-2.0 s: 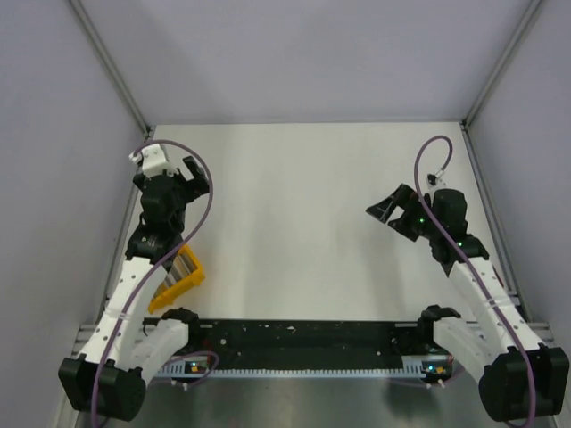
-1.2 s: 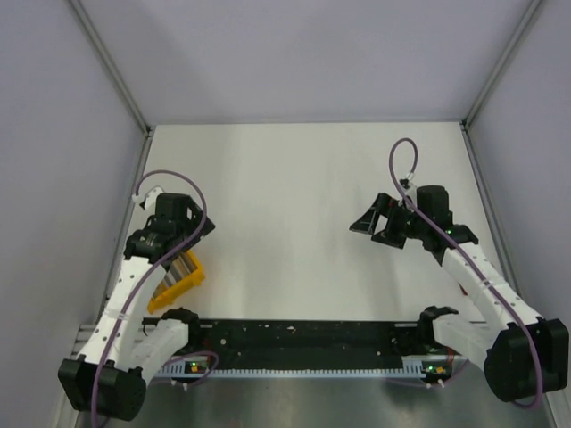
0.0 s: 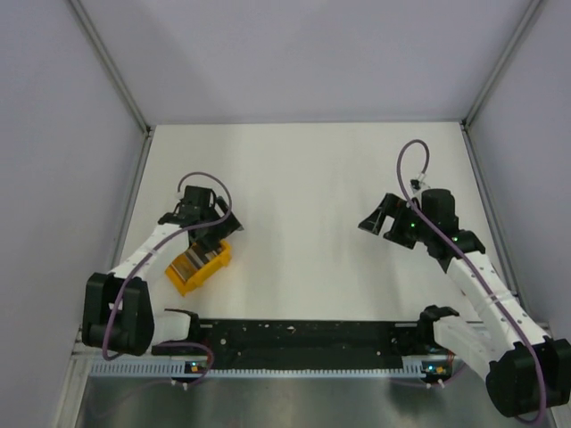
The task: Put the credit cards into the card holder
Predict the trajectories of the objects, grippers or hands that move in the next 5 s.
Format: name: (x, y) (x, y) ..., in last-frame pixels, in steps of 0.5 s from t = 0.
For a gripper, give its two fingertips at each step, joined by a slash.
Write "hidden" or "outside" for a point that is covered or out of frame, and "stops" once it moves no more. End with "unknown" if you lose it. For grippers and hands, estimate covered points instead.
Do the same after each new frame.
yellow bin of cards: (198, 263) (247, 229) (272, 213) (284, 204) (287, 201) stops
red card holder: (471, 279) (471, 279) (471, 279) (471, 279) (457, 264) hidden (420, 234) (419, 233) (414, 229) (409, 228) (401, 232)
robot's left gripper: (221, 244)/(242, 228) (274, 207)/(294, 194) (291, 196)/(310, 182) (308, 188)/(327, 174) (300, 169)/(322, 159) (283, 189)/(308, 184) (289, 211)/(315, 211) (288, 220)/(312, 221) (289, 221)/(314, 222) (289, 223)/(314, 223) (253, 216)/(282, 211)
robot's right gripper: (360, 225)/(383, 235) (418, 228)/(443, 249) (472, 260)/(488, 291) (464, 273)/(476, 303) (455, 263)/(467, 282) (381, 248)/(396, 256) (418, 215)/(442, 232) (426, 231)/(448, 247) (427, 235)/(431, 238) (428, 224)/(428, 224) (406, 216)/(406, 216)

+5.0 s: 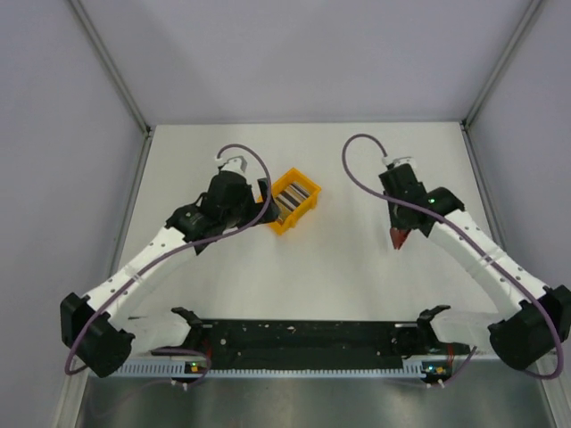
red card holder: (401, 232) (355, 258) (334, 283) (335, 279) (335, 279) (335, 279) (333, 279) (322, 278) (309, 278) stops
robot's left gripper: (248, 216)/(278, 210) (192, 220)/(221, 204) (199, 225)/(228, 212) (212, 224)/(240, 215) (254, 232)/(283, 235) (279, 239)/(305, 246) (287, 251)/(309, 259) (283, 263)/(306, 269) (278, 273)/(302, 275) (291, 274)/(301, 273) (293, 275)/(293, 275)
robot's right gripper: (403, 219)/(403, 219) (347, 249)/(347, 249) (313, 281)/(325, 270) (322, 278)/(348, 270) (352, 262)/(380, 268) (354, 280)/(376, 289) (344, 280)/(359, 284) (323, 278)/(333, 279) (311, 278)/(320, 279) stops

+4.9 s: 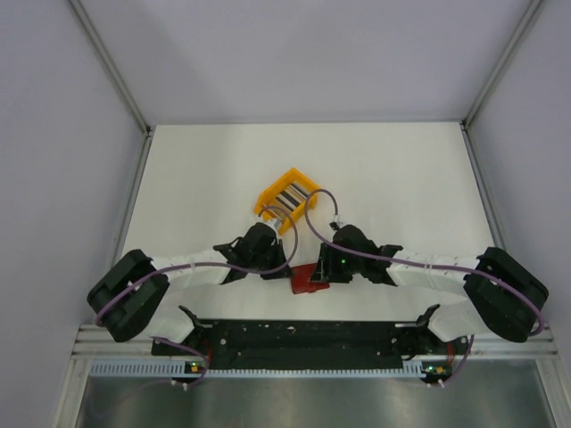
red card holder: (310, 278) (307, 279) (304, 276) (304, 275) (305, 275) (306, 275) (309, 276) (307, 270) (307, 266) (306, 266) (293, 274)
robot's left gripper: (293, 275)/(293, 275) (291, 275)/(291, 275) (291, 271)/(291, 271) (291, 271)/(291, 271) (292, 271)/(292, 271) (289, 268)/(291, 269) (278, 256)/(298, 263) (292, 257)/(302, 268) (297, 265)/(299, 271) (300, 267)/(300, 267) (287, 277)/(288, 277)
robot's right gripper: (312, 278)/(321, 279) (316, 275)/(333, 275) (312, 276)/(332, 268) (318, 273)/(329, 259) (311, 275)/(316, 265) (316, 271)/(317, 269) (320, 274)/(320, 272) (318, 266)/(318, 265) (316, 262)/(316, 260) (316, 260)/(319, 254) (320, 256)/(332, 252)

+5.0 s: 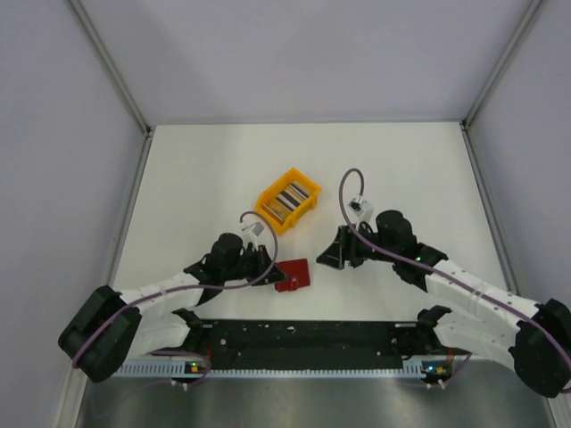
robot's left gripper: (286, 277)/(287, 277) (282, 278)/(284, 278) (282, 279)/(283, 278) (281, 279)/(282, 279) (281, 279)/(282, 278) (281, 279)/(282, 278) (278, 280)/(283, 277) (262, 279)/(277, 272) (243, 280)/(261, 273) (247, 275)/(268, 270) (264, 266)/(286, 265)
robot's right gripper: (317, 259)/(329, 255) (292, 274)/(302, 274) (288, 279)/(296, 280) (285, 286)/(289, 286) (287, 285)/(287, 285) (286, 292)/(286, 292) (298, 321)/(299, 318) (286, 274)/(287, 274) (279, 279)/(280, 279) (289, 295)/(290, 295) (294, 288)/(295, 288)

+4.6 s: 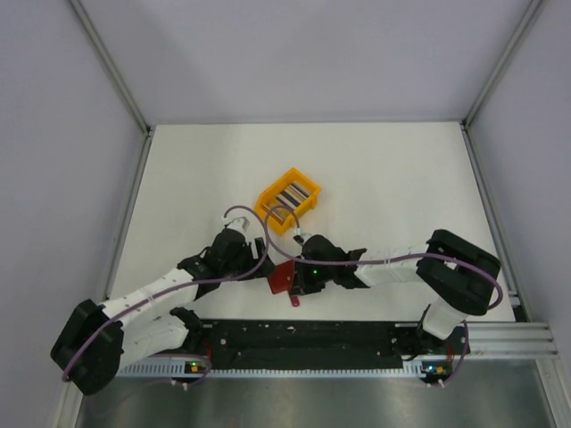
yellow bin of cards: (287, 201) (287, 201) (287, 201) (287, 201) (288, 201) (305, 208) (336, 221) (350, 229) (347, 231) stops
robot's left gripper: (253, 271)/(275, 268) (269, 267)/(288, 266) (271, 276)/(287, 275) (263, 259)/(283, 257) (245, 260)/(269, 255) (244, 261)/(268, 256) (247, 261)/(270, 256) (252, 260)/(275, 256) (255, 261)/(278, 258) (261, 260)/(283, 257) (277, 253)/(298, 250)
robot's right gripper: (290, 293)/(290, 293) (298, 286)/(298, 286) (305, 277)/(307, 277) (304, 222)/(321, 221) (308, 198)/(326, 202) (323, 203)/(341, 206) (361, 229)/(379, 230) (381, 222)/(384, 222) (369, 218)/(372, 217) (356, 206)/(376, 199) (326, 231)/(339, 229)

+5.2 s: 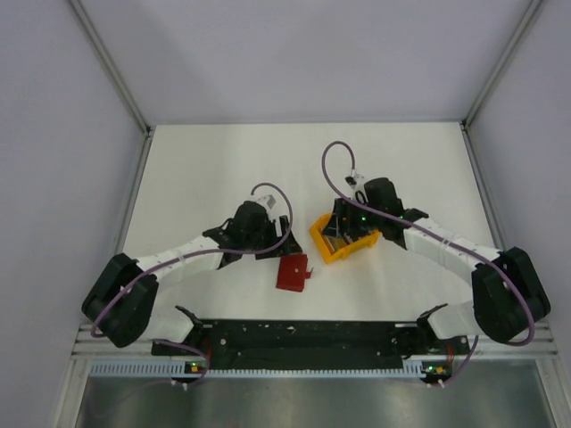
robot's left gripper: (281, 253)/(301, 250) (294, 252)/(313, 249) (308, 250)/(323, 247) (316, 252)/(325, 249) stops
robot's right gripper: (322, 233)/(335, 231) (321, 237)/(332, 237) (320, 239)/(331, 239) (318, 238)/(327, 239) (317, 239)/(328, 240) (317, 240)/(325, 241) (318, 240)/(324, 241) (319, 240)/(323, 240) (321, 239)/(323, 240) (323, 236)/(324, 236) (331, 236)/(331, 236)

